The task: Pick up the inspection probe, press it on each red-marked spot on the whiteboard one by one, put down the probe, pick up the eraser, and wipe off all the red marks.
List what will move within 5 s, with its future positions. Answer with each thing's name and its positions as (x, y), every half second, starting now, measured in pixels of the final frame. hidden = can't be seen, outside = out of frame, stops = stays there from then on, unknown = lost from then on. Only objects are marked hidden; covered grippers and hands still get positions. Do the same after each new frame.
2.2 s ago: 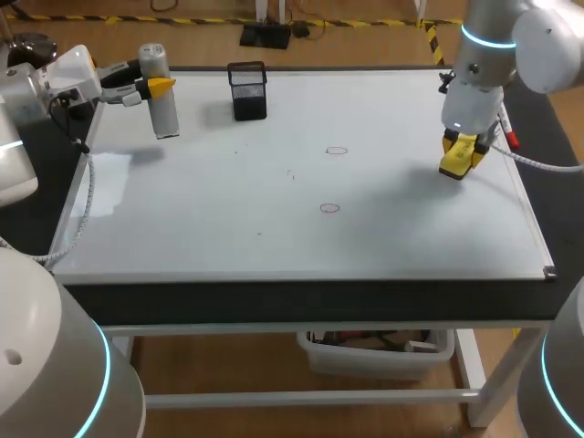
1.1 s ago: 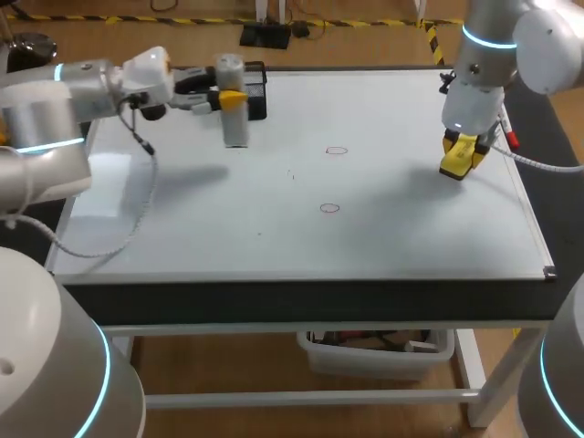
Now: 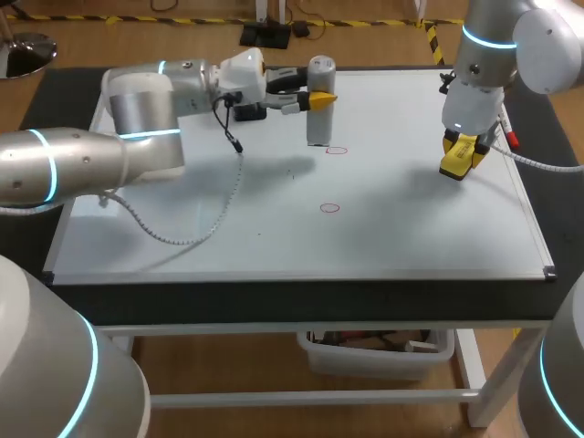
silver inspection probe: (320, 101) (335, 106) (339, 109) (339, 109) (338, 109) (331, 108) (296, 99) (259, 93) (212, 96) (195, 100) (193, 100)
yellow whiteboard eraser: (459, 156) (459, 156) (459, 156) (459, 156) (459, 156) (459, 156) (459, 156) (459, 156) (459, 156) (457, 155) (410, 138)
robot's left gripper: (328, 83) (342, 88) (348, 91) (348, 94) (348, 94) (343, 90) (316, 75) (261, 73) (212, 75) (195, 80) (195, 80)
robot's right gripper: (463, 157) (463, 157) (463, 157) (463, 157) (463, 157) (463, 157) (463, 157) (463, 157) (463, 157) (462, 157) (414, 136)

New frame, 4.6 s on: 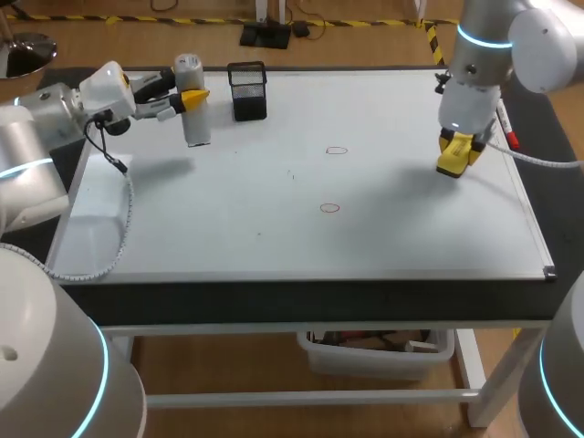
silver inspection probe: (193, 100) (193, 100) (193, 100) (193, 100) (193, 100) (193, 100) (193, 100) (193, 100) (193, 100) (193, 100) (219, 118)
yellow whiteboard eraser: (456, 154) (399, 134) (342, 133) (326, 142) (338, 143) (351, 145) (369, 146) (397, 144) (426, 144) (438, 146) (443, 147)
robot's left gripper: (195, 80) (195, 80) (195, 80) (195, 80) (195, 80) (195, 80) (195, 80) (195, 80) (195, 80) (195, 80) (221, 99)
robot's right gripper: (459, 155) (400, 133) (343, 132) (327, 142) (336, 141) (354, 147) (369, 150) (400, 139) (435, 146) (445, 147) (445, 147)

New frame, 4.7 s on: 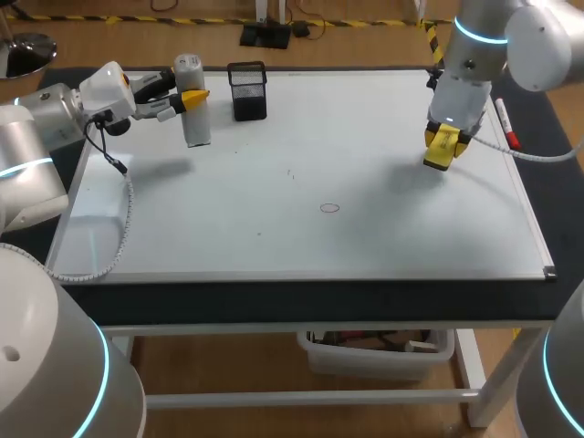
silver inspection probe: (193, 100) (236, 130) (280, 160) (302, 167) (320, 169) (334, 170) (333, 169) (332, 169) (322, 160) (312, 151) (266, 131)
robot's left gripper: (196, 80) (239, 116) (286, 147) (327, 161) (338, 155) (342, 153) (341, 154) (340, 156) (340, 157) (327, 139) (269, 109)

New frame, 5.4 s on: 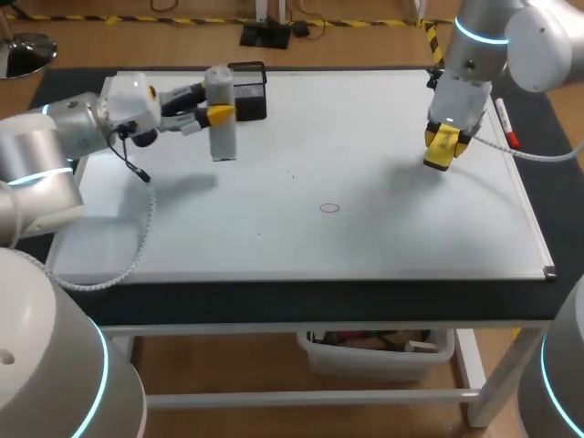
silver inspection probe: (221, 113) (194, 113) (186, 111) stops
yellow whiteboard eraser: (443, 147) (443, 147) (431, 151) (381, 169) (356, 184) (331, 198) (320, 208) (337, 210) (347, 205) (334, 202) (322, 203)
robot's left gripper: (225, 95) (195, 94) (187, 92) stops
robot's right gripper: (445, 148) (445, 148) (438, 149) (376, 169) (325, 193) (312, 202) (320, 209) (338, 209) (354, 209) (334, 195) (315, 204)

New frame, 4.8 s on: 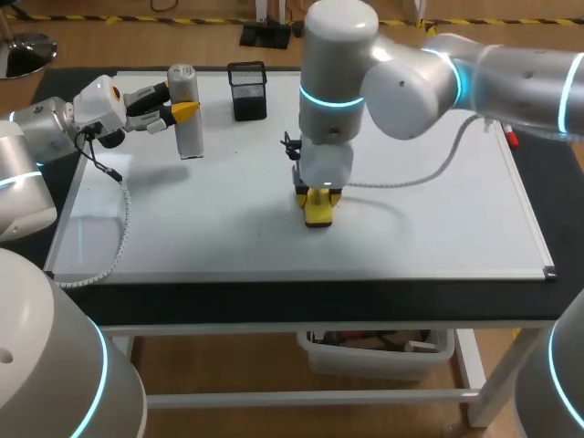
yellow whiteboard eraser: (318, 203) (328, 203) (341, 205) (354, 191) (360, 188) (380, 161) (390, 130) (377, 110) (364, 104) (356, 104) (349, 104)
robot's right gripper: (318, 203) (323, 203) (343, 204) (353, 192) (361, 185) (385, 160) (395, 127) (377, 108) (359, 102) (352, 102) (351, 106)

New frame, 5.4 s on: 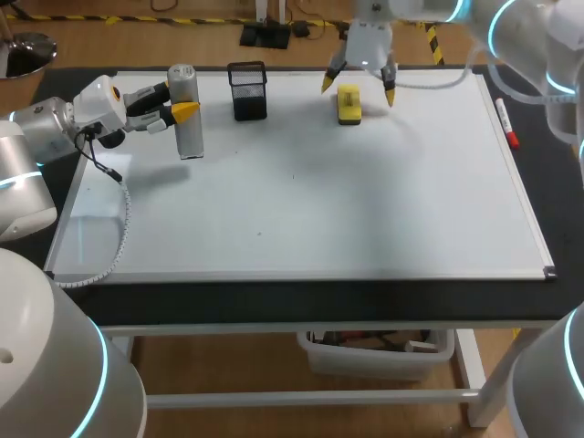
silver inspection probe: (186, 111) (186, 111) (186, 111) (186, 111) (202, 85) (218, 58) (235, 32) (242, 34) (247, 38) (248, 47) (249, 56)
robot's left gripper: (187, 92) (187, 92) (187, 92) (187, 92) (190, 81) (208, 33) (236, 12) (246, 13) (251, 19) (250, 29) (252, 38)
robot's right gripper: (359, 98) (388, 76) (409, 51) (433, 28) (438, 27) stops

